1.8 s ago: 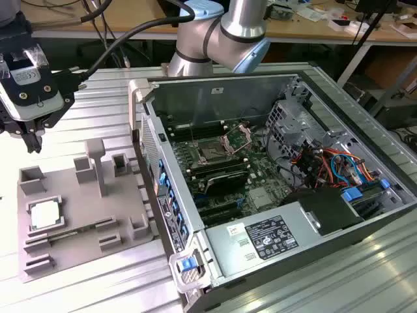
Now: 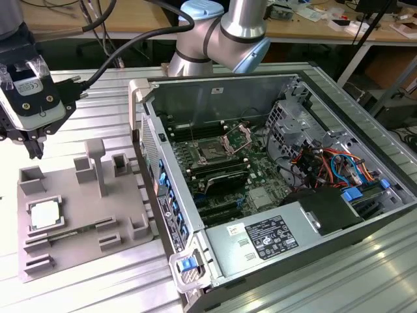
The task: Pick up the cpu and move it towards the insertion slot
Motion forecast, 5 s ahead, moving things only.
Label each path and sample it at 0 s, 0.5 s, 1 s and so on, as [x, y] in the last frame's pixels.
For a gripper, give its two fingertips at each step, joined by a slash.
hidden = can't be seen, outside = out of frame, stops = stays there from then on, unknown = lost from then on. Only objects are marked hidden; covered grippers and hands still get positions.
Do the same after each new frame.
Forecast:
gripper: [38, 151]/[38, 152] [38, 154]/[38, 154] [39, 155]/[39, 155] [39, 156]/[39, 156] [40, 157]/[39, 157] [40, 158]/[39, 158] stops

